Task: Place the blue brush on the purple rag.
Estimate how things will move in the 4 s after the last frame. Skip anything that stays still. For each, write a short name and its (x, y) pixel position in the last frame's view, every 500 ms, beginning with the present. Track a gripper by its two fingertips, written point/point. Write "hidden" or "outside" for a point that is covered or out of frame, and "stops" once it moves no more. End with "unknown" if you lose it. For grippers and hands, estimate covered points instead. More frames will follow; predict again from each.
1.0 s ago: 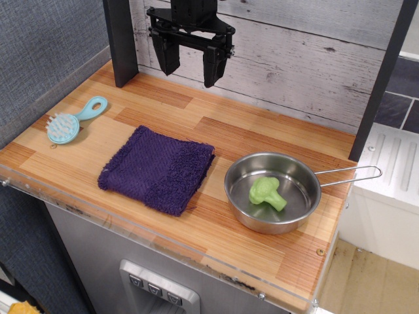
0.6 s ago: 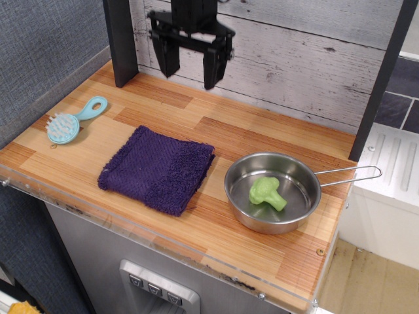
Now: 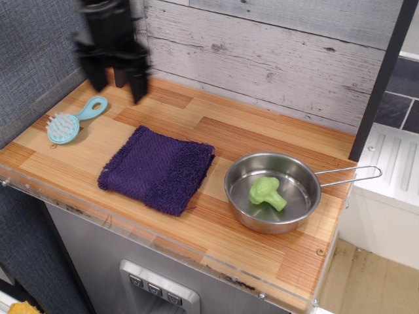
light blue brush: (75, 121) (74, 121) (73, 120) (78, 116) (106, 99) (132, 126) (158, 153) stops
black robot gripper: (100, 91)/(138, 103) (47, 116)/(84, 127) (43, 133)/(79, 143) (51, 129)/(84, 138) (77, 114)/(112, 124) (102, 139)/(137, 152) (127, 164)/(163, 181) (108, 131)/(145, 146) (90, 99)/(128, 111)

